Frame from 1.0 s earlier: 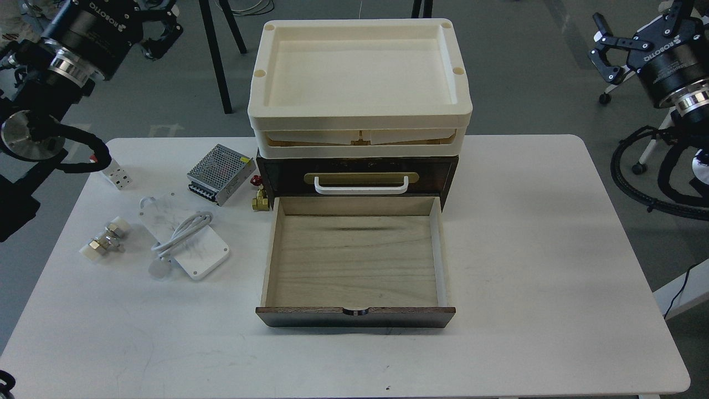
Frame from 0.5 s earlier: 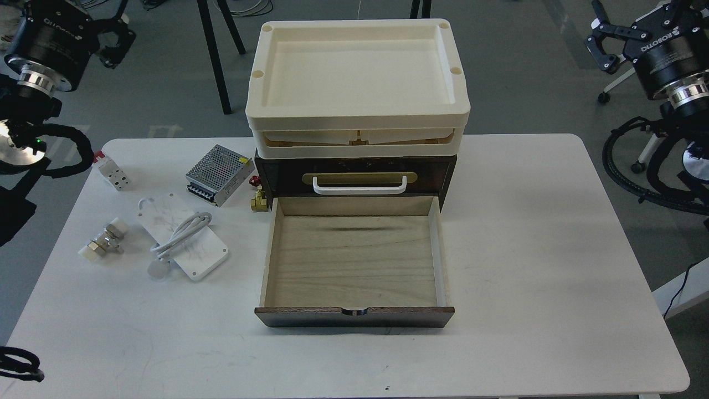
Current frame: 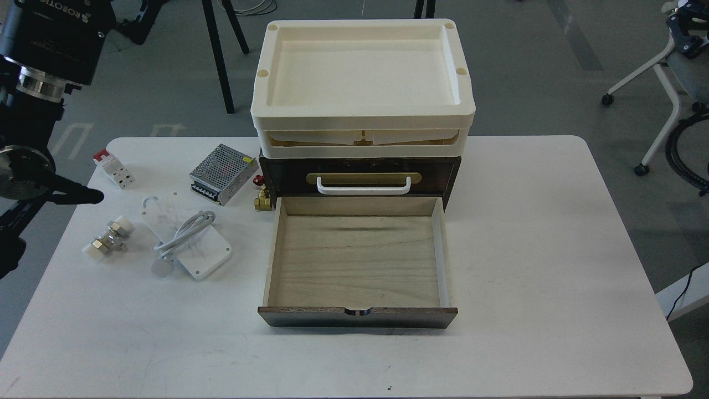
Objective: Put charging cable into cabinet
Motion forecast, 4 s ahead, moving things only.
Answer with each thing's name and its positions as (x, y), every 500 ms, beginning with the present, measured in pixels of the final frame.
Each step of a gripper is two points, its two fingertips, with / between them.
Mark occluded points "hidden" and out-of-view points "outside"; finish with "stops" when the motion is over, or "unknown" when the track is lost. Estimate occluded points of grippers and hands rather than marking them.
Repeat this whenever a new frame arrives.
white power strip with coiled cable: (187, 237) (187, 237) (187, 237) (188, 235) (190, 218) (246, 227) (303, 237) (330, 249) (337, 262)
robot's left gripper: outside (197, 204)/(167, 188) (193, 242)/(164, 216) (185, 233)/(172, 223) (183, 211)/(183, 211) (256, 218)/(256, 218) (314, 221)/(314, 221) (326, 224)/(301, 215) (233, 99)/(233, 133)

